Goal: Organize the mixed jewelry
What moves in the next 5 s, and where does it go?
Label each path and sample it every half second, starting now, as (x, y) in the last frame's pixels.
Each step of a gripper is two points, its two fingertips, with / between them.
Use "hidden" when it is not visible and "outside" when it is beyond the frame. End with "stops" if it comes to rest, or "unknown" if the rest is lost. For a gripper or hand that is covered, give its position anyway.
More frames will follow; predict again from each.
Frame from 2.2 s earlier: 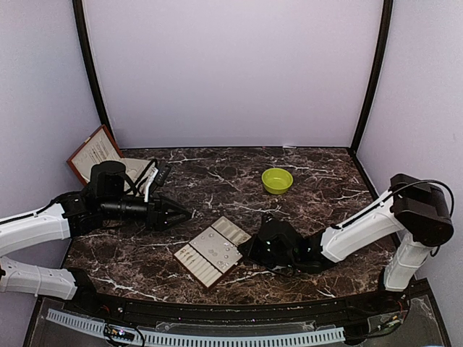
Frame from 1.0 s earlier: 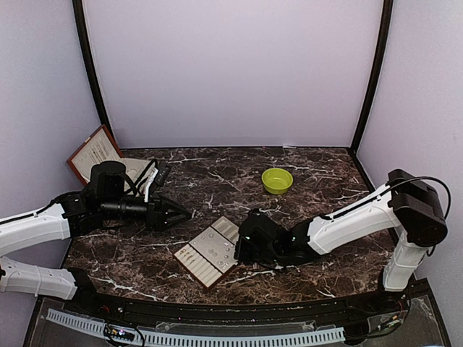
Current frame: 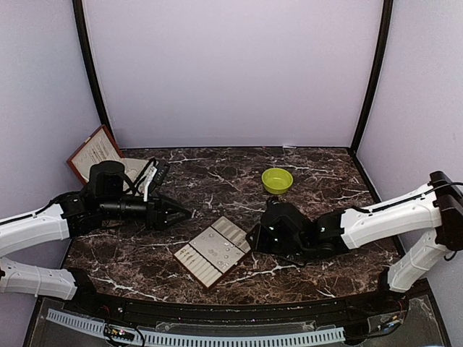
tiny stud earring: (274, 264) (274, 264) (274, 264) (274, 262) (273, 248) (272, 233) (260, 227) (247, 229) (237, 232) stops
robot's left gripper: (184, 207)/(190, 214) (191, 185)/(198, 192) (186, 185)/(194, 194) (185, 185)/(193, 194) (184, 186)/(193, 195) (193, 197)/(201, 203) (224, 217)/(231, 225) (227, 222)/(232, 243) (232, 225)/(237, 246) (234, 229)/(237, 244) (236, 232)/(238, 241)
robot's right gripper: (247, 237)/(258, 239) (278, 250)/(285, 251) (271, 250)/(279, 251) (273, 252)/(276, 252) (272, 250)/(273, 250) (275, 233)/(275, 233) (263, 224)/(263, 224) (247, 229)/(247, 229) (238, 233)/(238, 233) stops

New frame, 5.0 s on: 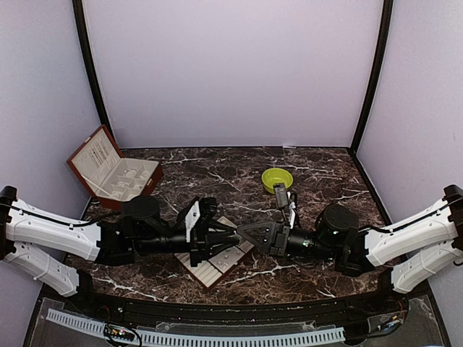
tiny stud earring: (236, 231) (237, 231) (237, 231) (238, 233) (226, 234) (214, 242) (206, 247) stops
robot's left gripper: (236, 232)/(238, 241) (236, 230)/(238, 239) (237, 232)/(238, 237) (236, 231)/(238, 235) (227, 237)/(228, 240) (212, 232)/(213, 236) (206, 243)/(207, 246) (197, 245)/(200, 248) (203, 245)/(206, 248) stops
robot's right gripper: (237, 231)/(238, 231) (238, 231)/(238, 231) (238, 231)/(238, 231) (238, 230)/(239, 230) (249, 222)/(253, 223) (269, 226)/(277, 229) (272, 234)/(281, 236) (252, 236)/(262, 236) (255, 240)/(265, 240) stops

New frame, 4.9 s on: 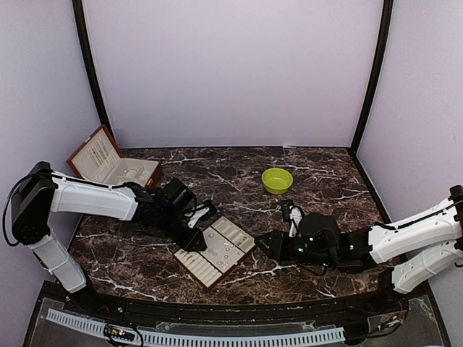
tiny stud earring: (206, 249) (206, 250) (207, 249) (207, 243) (206, 230) (203, 227) (202, 230) (202, 232) (202, 235) stops
robot's left gripper: (202, 246)/(205, 249) (203, 248)/(205, 250) (204, 250)/(205, 250) (206, 243)/(206, 243) (206, 229)/(206, 229) (200, 227)/(201, 227) (199, 229)/(199, 229) (199, 231)/(199, 231) (199, 234)/(199, 234) stops

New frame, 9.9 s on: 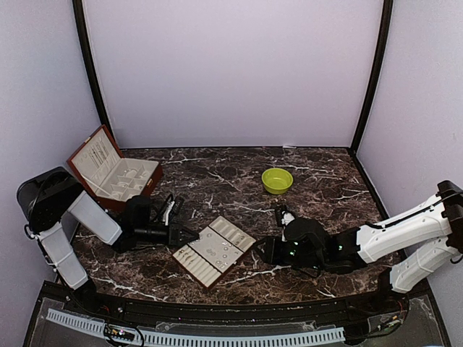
robot's left gripper: (197, 236)/(197, 236) (196, 236)/(196, 236) (194, 235)/(195, 235) (191, 234)/(193, 234) (187, 229)/(192, 230) (182, 230)/(194, 230) (180, 234)/(193, 233) (183, 233)/(195, 232) stops
robot's right gripper: (254, 246)/(264, 247) (253, 246)/(264, 247) (253, 246)/(264, 247) (253, 246)/(264, 247) (253, 246)/(264, 247) (255, 240)/(273, 242) (269, 238)/(290, 241) (267, 240)/(289, 243) stops

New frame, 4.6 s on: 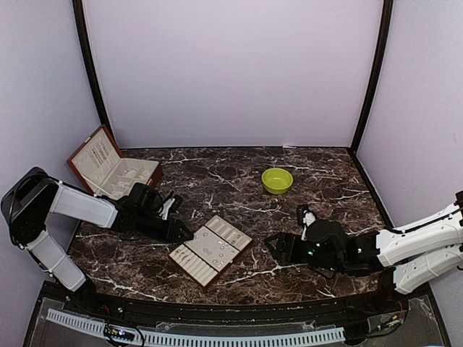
robot's left gripper: (183, 237)/(192, 237) (182, 237)/(192, 237) (182, 236)/(192, 238) (179, 235)/(190, 237) (176, 210)/(190, 213) (168, 185)/(182, 191) (162, 187)/(177, 196) (162, 187)/(177, 198) (163, 188)/(178, 198) (168, 193)/(181, 204) (200, 236)/(213, 249)
robot's right gripper: (266, 240)/(287, 244) (266, 241)/(287, 244) (267, 242)/(288, 245) (270, 242)/(291, 246) (289, 233)/(311, 237) (305, 235)/(324, 238) (298, 260)/(311, 259) (293, 270)/(303, 268) (295, 271)/(301, 269) (296, 269)/(297, 269) (291, 255)/(291, 255)

